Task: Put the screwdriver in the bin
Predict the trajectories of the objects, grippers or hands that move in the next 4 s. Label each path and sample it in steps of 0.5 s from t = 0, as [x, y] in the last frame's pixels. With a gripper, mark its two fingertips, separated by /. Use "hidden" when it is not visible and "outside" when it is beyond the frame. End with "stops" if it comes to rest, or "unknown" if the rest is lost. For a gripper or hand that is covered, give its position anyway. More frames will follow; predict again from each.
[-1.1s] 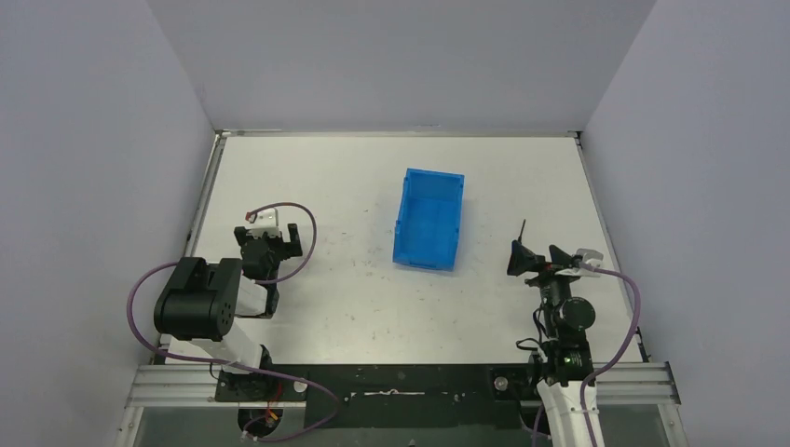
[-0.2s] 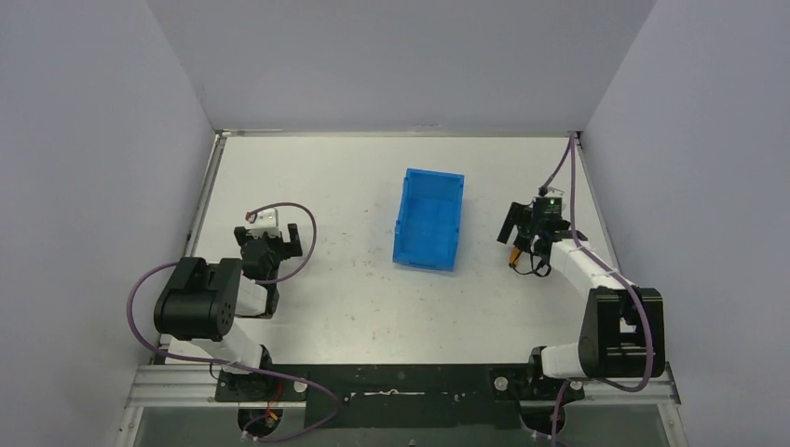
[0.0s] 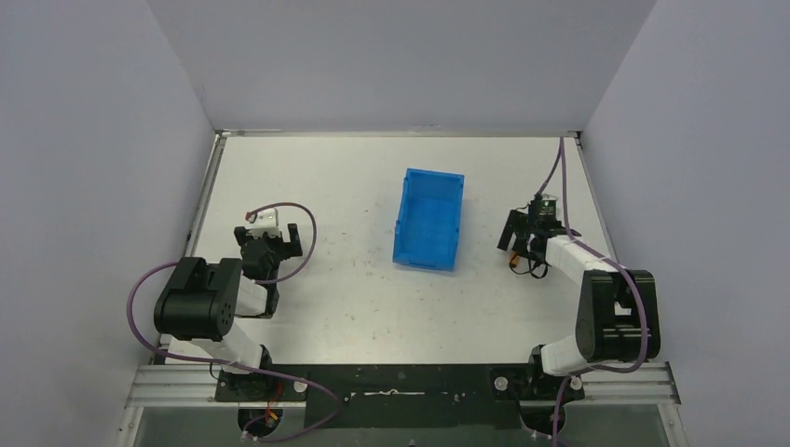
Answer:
orange-handled screwdriver: [518, 243] [522, 237] [508, 163] [432, 192] [423, 229] stops
right gripper: [501, 247]/[543, 252] [515, 247]/[525, 248] [500, 190]/[511, 191] [428, 211]/[440, 211] [419, 239]/[432, 239] [416, 233]/[443, 233] [453, 209]/[509, 212] [506, 246]/[557, 252] [502, 249]/[552, 256]

